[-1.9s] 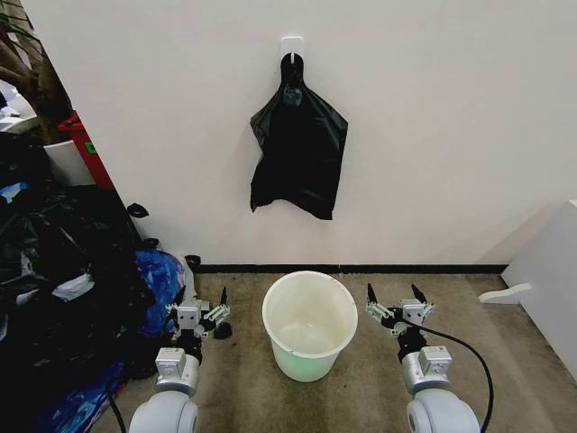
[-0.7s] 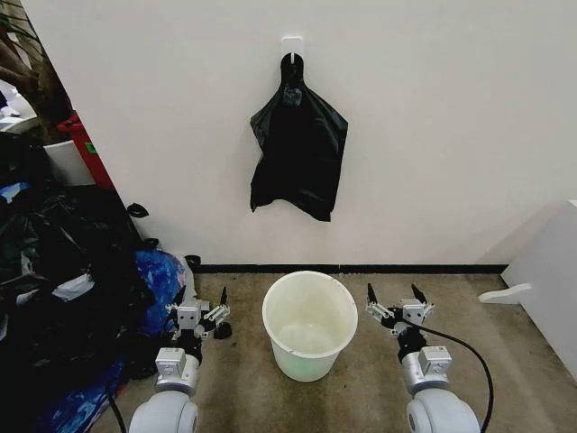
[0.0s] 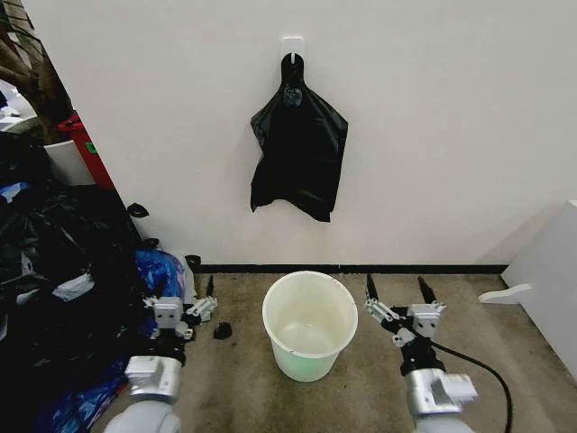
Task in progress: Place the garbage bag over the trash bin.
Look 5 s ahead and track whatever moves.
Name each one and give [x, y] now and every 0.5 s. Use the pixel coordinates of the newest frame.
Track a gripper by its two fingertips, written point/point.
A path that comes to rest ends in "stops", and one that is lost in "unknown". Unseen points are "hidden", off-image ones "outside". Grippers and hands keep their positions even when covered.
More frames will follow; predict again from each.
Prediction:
robot's left gripper: [166, 277]/[208, 277] [139, 256]/[192, 258] [144, 270]/[194, 271] [136, 265]/[188, 266] [137, 264]/[189, 266] [135, 267]/[188, 270] [133, 268]/[186, 269] stops
robot's right gripper: [415, 275]/[372, 275] [422, 274]/[377, 272] [423, 272]/[379, 269] [384, 240]/[355, 231] [334, 200]/[322, 177] [301, 165]/[297, 131] [289, 117]/[289, 72] [312, 109]/[311, 66] [306, 111]/[303, 68] [292, 103]/[289, 62] [295, 104]/[291, 65]

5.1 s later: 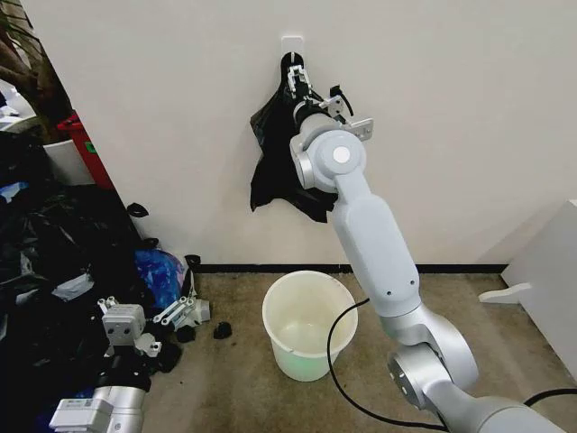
small black plastic tab: [292, 96] [292, 96] [291, 96] [282, 105] [261, 127] [263, 158] [271, 192] [274, 220] [253, 228] hidden hidden
robot's right gripper: [295, 103]/[291, 66] [293, 93]/[291, 78] [292, 91]/[292, 90] [277, 102]/[277, 101] [261, 129]/[261, 129] [257, 172]/[257, 172] [268, 206]/[268, 206] [282, 219]/[280, 217] [306, 187]/[298, 166] [298, 176]/[293, 139] [297, 164]/[294, 137]

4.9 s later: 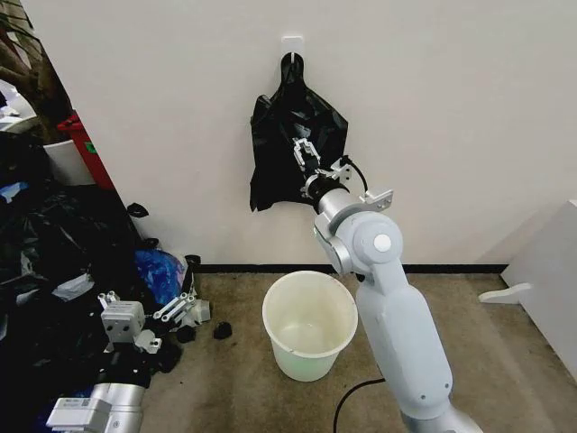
robot's left gripper: [133, 265]/[187, 267] [133, 265]/[188, 267] [133, 265]/[188, 267] [135, 265]/[189, 268] [136, 264]/[190, 267] [137, 263]/[191, 266] [150, 250]/[201, 256] [174, 201]/[220, 213] [182, 148]/[225, 158] [243, 120]/[282, 127] [254, 115]/[294, 122]
robot's right gripper: [296, 166]/[292, 137] [299, 162]/[297, 140] [300, 159]/[300, 157] [291, 186]/[291, 185] [288, 207]/[288, 207] [290, 216]/[290, 216] [292, 187]/[292, 187] [287, 187]/[287, 187] [280, 186]/[280, 186] [283, 188]/[283, 187] [288, 192]/[288, 192]

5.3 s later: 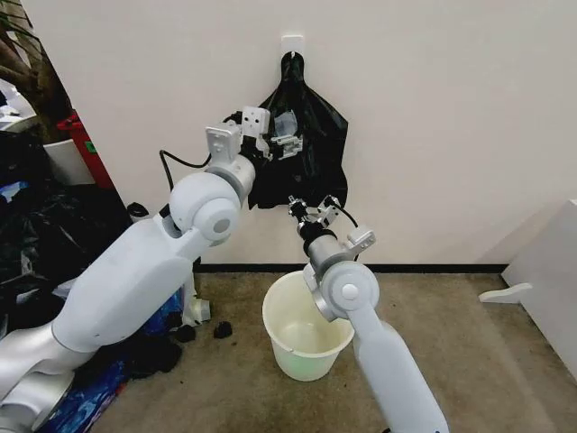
robot's left gripper: [260, 123]/[299, 129] [270, 130]/[297, 135] [283, 127]/[290, 128] [264, 124]/[264, 124] [249, 118]/[249, 118] [249, 110]/[249, 110] [248, 113]/[248, 113] [244, 112]/[244, 112] [244, 111]/[244, 111] [241, 114]/[241, 114] [236, 123]/[236, 123]
robot's right gripper: [287, 191]/[287, 191] [286, 194]/[286, 194] [286, 195]/[286, 195] [291, 196]/[290, 196] [290, 204]/[287, 200] [304, 196]/[286, 186] [317, 155]/[284, 146] [314, 138]/[273, 138] [335, 130]/[292, 136] [356, 134]/[315, 139] [373, 133]/[332, 135]

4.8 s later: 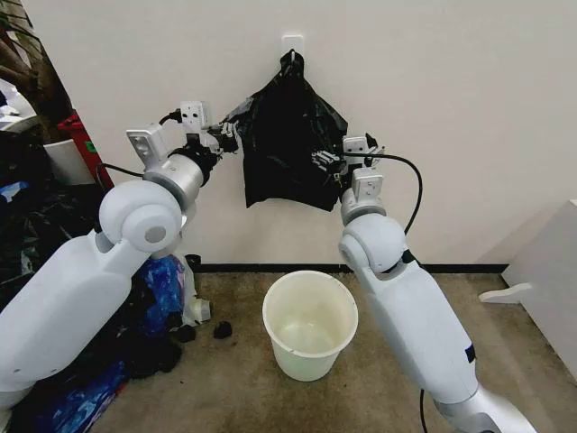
robot's left gripper: [237, 116]/[237, 116] [235, 124]/[235, 124] [242, 120]/[242, 120] [241, 118]/[241, 118] [241, 119]/[241, 119] [241, 121]/[241, 121] [244, 120]/[244, 120] [246, 117]/[246, 117] [248, 114]/[248, 114] [245, 120]/[245, 120] [240, 129]/[240, 129]
robot's right gripper: [365, 133]/[324, 137] [387, 133]/[346, 131] [346, 146]/[305, 149] [322, 127]/[282, 154] [299, 143]/[279, 159] [311, 149]/[295, 160] [321, 152]/[305, 164] [326, 158]/[314, 168] [323, 167]/[323, 167] [317, 150]/[317, 151] [333, 134]/[333, 134]

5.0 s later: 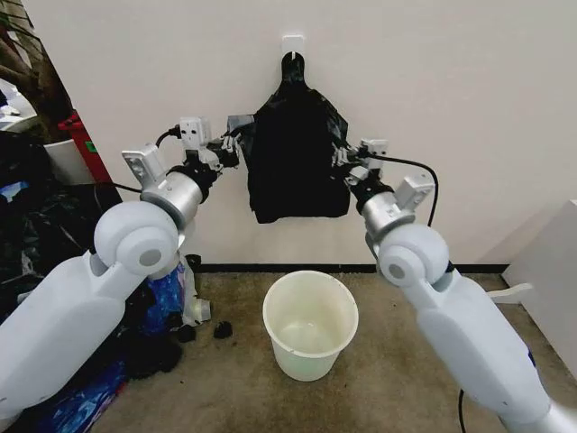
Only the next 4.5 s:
black garbage bag: [295, 156] [299, 178] [304, 205] [310, 234] [315, 266] [313, 284] [303, 282] [294, 270] [292, 286] [296, 290]
robot's left gripper: [240, 129]/[240, 129] [247, 156]/[248, 156] [261, 146]/[261, 146] [274, 191]/[274, 191] [274, 234]/[274, 234] [265, 260]/[265, 260] [259, 247]/[260, 247] [249, 235]/[249, 235] [250, 253]/[250, 253] [248, 261]/[249, 261]
robot's right gripper: [333, 134]/[333, 134] [348, 178]/[348, 178] [361, 153]/[361, 153] [361, 201]/[361, 201] [353, 236]/[353, 236] [345, 256]/[345, 256] [329, 249]/[329, 249] [318, 245]/[318, 245] [302, 272]/[302, 272] [317, 271]/[317, 271]

